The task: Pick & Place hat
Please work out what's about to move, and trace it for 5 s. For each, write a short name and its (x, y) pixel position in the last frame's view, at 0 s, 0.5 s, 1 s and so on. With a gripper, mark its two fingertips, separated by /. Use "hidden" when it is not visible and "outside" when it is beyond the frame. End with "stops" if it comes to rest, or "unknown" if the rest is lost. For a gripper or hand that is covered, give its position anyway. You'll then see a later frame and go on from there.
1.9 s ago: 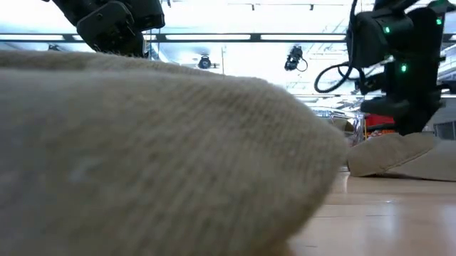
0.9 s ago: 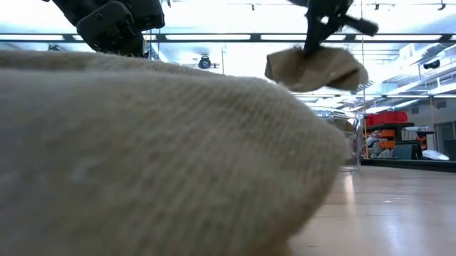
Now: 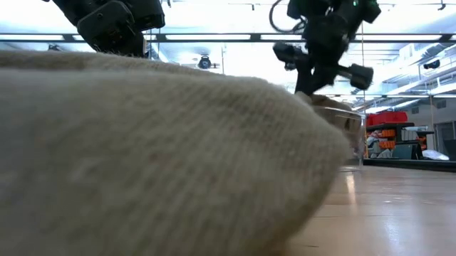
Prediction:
tan fabric hat: (313, 121) (319, 126) (324, 122) (325, 123) (327, 125) (329, 129) (326, 137) (326, 139) (328, 139) (333, 141) (333, 141)
clear plastic bin: (304, 140) (309, 141) (311, 140) (311, 140) (311, 140) (311, 140) (308, 141) (309, 141) (310, 141) (316, 142) (316, 142)
robot's left gripper: (164, 95)/(163, 92) (164, 95)/(163, 92) (164, 95)/(163, 92) (164, 95)/(163, 92) (164, 95)/(163, 92) (165, 95)/(164, 91) (166, 94)/(165, 91) (165, 94)/(165, 91) (166, 94)/(165, 91) (166, 94)/(165, 91) (177, 82)/(177, 75)
robot's right gripper: (295, 104)/(294, 103) (295, 115)/(291, 113) (287, 89)/(285, 88) (284, 83)/(290, 89) (294, 93)/(300, 96) (306, 119)/(309, 119) (318, 152)/(318, 152) (321, 117)/(321, 117) (309, 125)/(309, 125) (310, 134)/(311, 134) (267, 60)/(267, 60)

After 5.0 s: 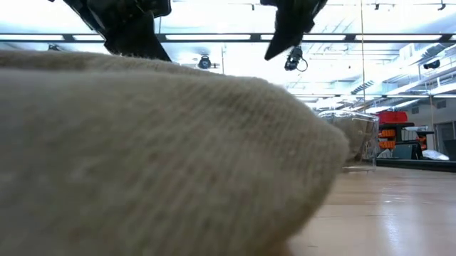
tan fabric hat: (146, 156) (146, 156) (146, 156) (146, 156) (146, 156) (148, 160) (148, 172) (217, 100) (286, 79) (320, 111) (319, 133)
robot's left gripper: (177, 82)/(177, 75) (173, 82)/(176, 72) (145, 10)/outside (158, 21)/outside (165, 31)/(163, 10) (163, 33)/(161, 12) (162, 34)/(157, 16) (164, 37)/(159, 20) (173, 46)/(171, 33) (181, 59)/(183, 49) (185, 64)/(189, 57)
robot's right gripper: (267, 60)/(267, 60) (236, 19)/(229, 28) (239, 29)/(217, 48) (229, 30)/(208, 46) (215, 35)/(188, 61) (178, 112)/(153, 128) (176, 157)/(174, 157) (231, 69)/(231, 69) (305, 22)/(305, 22) (322, 95)/(322, 94) (322, 121)/(322, 120)

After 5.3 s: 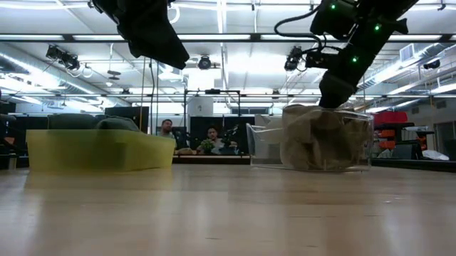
tan fabric hat: (330, 143) (329, 145) (328, 148) (328, 147) (330, 146) (331, 146) (331, 146) (331, 146) (327, 147) (321, 147) (315, 147)
tan fabric hat: (319, 133) (316, 138) (312, 142) (312, 140) (313, 134) (313, 133) (314, 132) (310, 135) (306, 136) (301, 137) (293, 137)
clear plastic bin: (311, 142) (311, 142) (311, 142) (311, 142) (313, 142) (314, 142) (315, 142) (315, 142) (312, 142) (306, 141) (300, 140)
robot's left gripper: (185, 66)/(188, 59) (183, 68)/(186, 61) (183, 68)/(185, 61) (182, 69)/(185, 62) (180, 71)/(182, 64) stops
robot's right gripper: (315, 119)/(316, 117) (319, 142)/(322, 141) (319, 158)/(323, 157) (307, 126)/(310, 126) (321, 116)/(325, 115) (319, 116)/(323, 116) (319, 85)/(325, 82) (346, 128)/(355, 124) (340, 132)/(344, 130) (339, 130)/(340, 129) (324, 127)/(325, 126)

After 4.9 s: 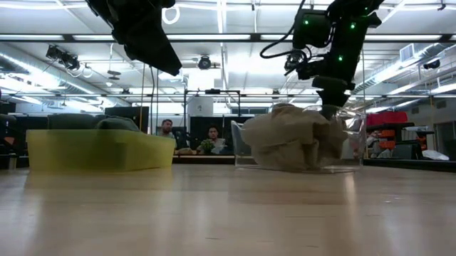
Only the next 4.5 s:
robot's left gripper: (178, 73)/(180, 67) (177, 73)/(179, 68) (177, 69)/(179, 63) (148, 47)/(151, 43) (122, 66)/(121, 62) (122, 57)/(116, 52) (112, 58)/(102, 53) (112, 62)/(101, 58) stops
robot's right gripper: (324, 123)/(325, 123) (332, 147)/(332, 146) (337, 124)/(338, 120) (309, 64)/(312, 68) (324, 32)/(320, 45) (341, 53)/(335, 64) (348, 68)/(341, 78) (351, 87)/(344, 95) stops

